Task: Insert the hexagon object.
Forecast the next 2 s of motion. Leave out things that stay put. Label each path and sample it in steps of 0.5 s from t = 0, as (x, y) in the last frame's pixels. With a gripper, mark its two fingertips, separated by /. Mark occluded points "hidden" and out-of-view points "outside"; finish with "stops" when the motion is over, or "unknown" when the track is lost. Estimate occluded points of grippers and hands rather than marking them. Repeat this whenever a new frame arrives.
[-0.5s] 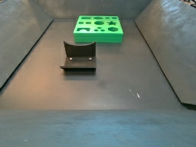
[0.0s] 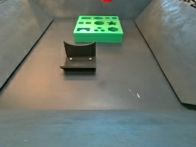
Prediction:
red hexagonal peg: (107, 0) (112, 7) (113, 18) (113, 21) (112, 24)
robot gripper: outside (106, 4)/(118, 4) (107, 15)/(119, 15) (107, 18)/(118, 19) (107, 21)/(118, 22)

